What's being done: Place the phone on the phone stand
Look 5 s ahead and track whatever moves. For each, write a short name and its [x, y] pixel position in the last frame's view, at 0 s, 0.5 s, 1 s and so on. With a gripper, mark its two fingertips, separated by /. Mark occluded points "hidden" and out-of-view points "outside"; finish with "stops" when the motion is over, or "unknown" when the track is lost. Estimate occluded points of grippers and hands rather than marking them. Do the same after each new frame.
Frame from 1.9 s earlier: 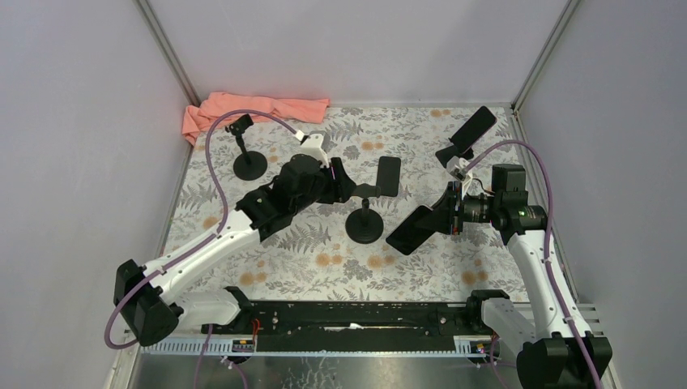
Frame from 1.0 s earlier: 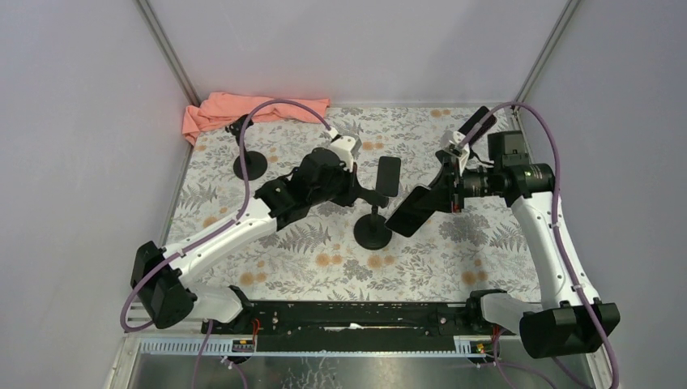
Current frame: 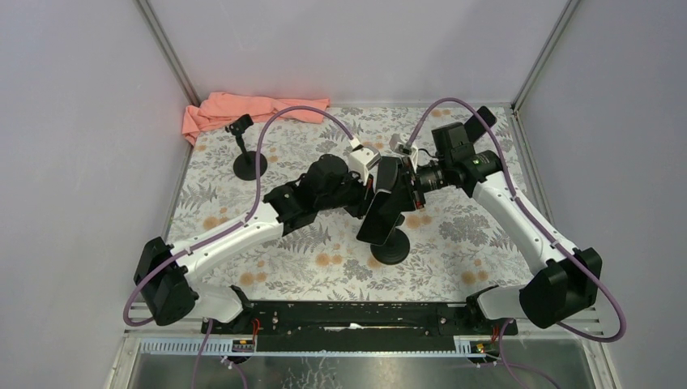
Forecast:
black smartphone: [381, 217] [383, 215] [385, 216] [388, 215] [389, 212] [391, 209] stops
right gripper: [391, 193]/[403, 205] [393, 192]/[405, 205] [396, 193]/[407, 206] [400, 192]/[411, 205] [401, 189]/[413, 202] [402, 186]/[414, 199] stops

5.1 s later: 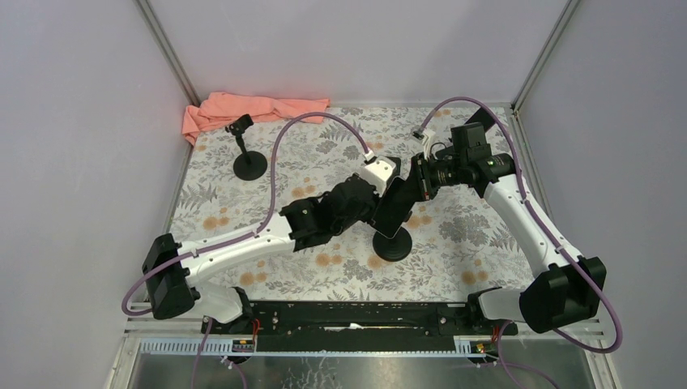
black smartphone: [394, 207] [395, 207] [397, 204] [399, 199] [402, 193] [403, 197] [405, 200] [405, 200] [407, 196] [432, 184] [489, 155]
black round-base phone stand: [392, 233] [392, 233] [393, 232] [392, 230] [392, 228] [393, 229] [395, 229] [396, 230] [397, 228] [419, 216] [479, 185]
left gripper: [394, 205]/[388, 218] [398, 208]/[396, 221] [397, 211]/[400, 223] [391, 214]/[398, 224] [385, 217]/[396, 226] [386, 225]/[395, 236] [387, 234]/[394, 246] [386, 238]/[393, 251] [383, 235]/[390, 251] [372, 228]/[383, 247] [345, 219]/[365, 240]
right gripper: [405, 183]/[415, 196] [405, 183]/[416, 196] [406, 181]/[417, 194] [407, 176]/[417, 190] [408, 172]/[418, 186] [412, 176]/[421, 190] [415, 179]/[425, 193] [418, 179]/[428, 193] [421, 174]/[430, 188] [446, 162]/[453, 177] [502, 135]/[509, 152]

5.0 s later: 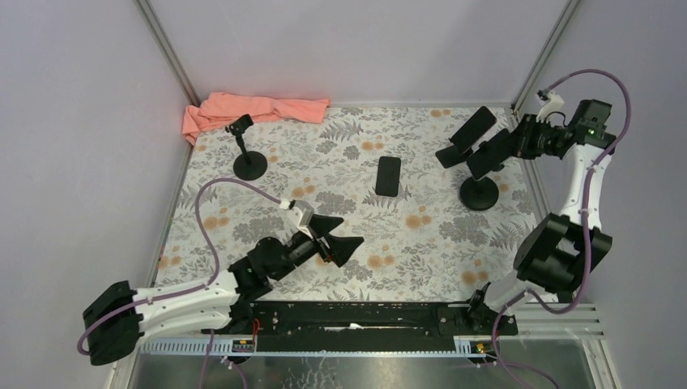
black smartphone: [491, 154] [502, 151] [513, 149] stops
black round-base phone stand: [247, 152] [247, 152] [247, 152] [247, 152] [248, 152] [249, 152] [248, 152] [248, 152] [248, 151] [248, 150] [279, 164]
left gripper: [343, 219]/[364, 240] [340, 216]/[362, 235] [337, 212]/[360, 231] [320, 188]/[345, 205] [285, 150]/[304, 163] [250, 131]/[263, 147] [238, 132]/[250, 149] [238, 141]/[246, 155] [238, 139]/[245, 152] [239, 135]/[246, 145] [268, 150]/[274, 160]
right gripper: [505, 134]/[511, 150] [514, 130]/[522, 146] [523, 127]/[533, 142] [511, 131]/[524, 146] [470, 163]/[473, 183] [429, 198]/[419, 218] stops

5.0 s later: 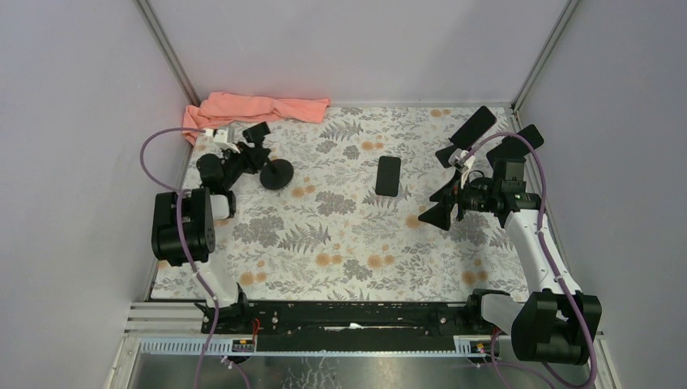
black round-base phone stand: [270, 160] [343, 197] [353, 223] [351, 224] [351, 224] [351, 224] [351, 224] [352, 224] [354, 220] [357, 216] [359, 212]
left gripper: [260, 147]/[266, 157] [337, 179]/[338, 192] [348, 206]/[350, 217] [342, 204]/[346, 218] [325, 205]/[334, 228] [327, 214]/[335, 235] [336, 214]/[341, 230] [344, 214]/[348, 224] [347, 211]/[350, 221] [349, 208]/[352, 218] [351, 204]/[353, 215]
right gripper: [429, 199]/[419, 218] [430, 199]/[419, 218] [430, 199]/[419, 218] [430, 199]/[419, 218] [424, 198]/[413, 217] [384, 193]/[377, 213] [372, 195]/[370, 210] [361, 197]/[365, 207] [359, 195]/[364, 203] [360, 192]/[365, 201] [361, 189]/[367, 198]

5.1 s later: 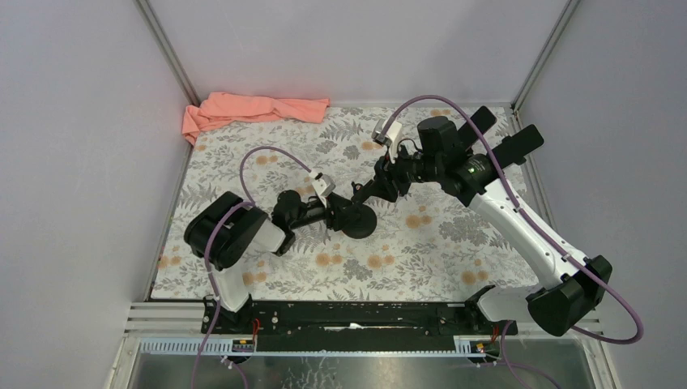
left gripper: [351, 204]/[353, 215] [327, 181]/[341, 202] [306, 182]/[326, 199] [292, 205]/[309, 206] stops
right gripper: [361, 189]/[367, 198] [391, 175]/[385, 193] [400, 162]/[395, 181] [383, 156]/[396, 165] [372, 168]/[398, 171] [371, 176]/[400, 179] [372, 180]/[400, 180] stops

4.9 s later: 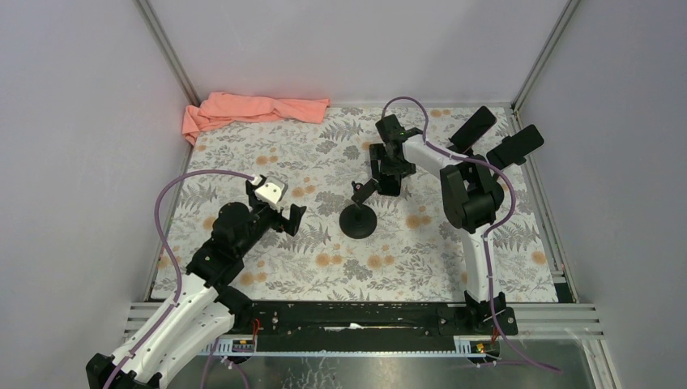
black smartphone: [390, 176] [389, 176] [389, 176] [393, 183] [396, 194] [396, 200] [395, 206] [394, 211] [391, 214] [388, 216] [386, 219]
left gripper: [292, 204]/[307, 206] [293, 204]/[306, 207] [293, 204]/[306, 207] [290, 203]/[307, 207] [294, 204]/[317, 209] [320, 216]/[342, 221] [346, 228]/[367, 232] [363, 235]/[383, 240] [365, 233]/[382, 241] stops
right gripper: [376, 178]/[401, 178] [376, 178]/[400, 178] [376, 178]/[400, 177] [381, 184]/[405, 182] [385, 191]/[407, 191] [389, 192]/[404, 199] [392, 194]/[401, 206] [393, 195]/[399, 212] stops

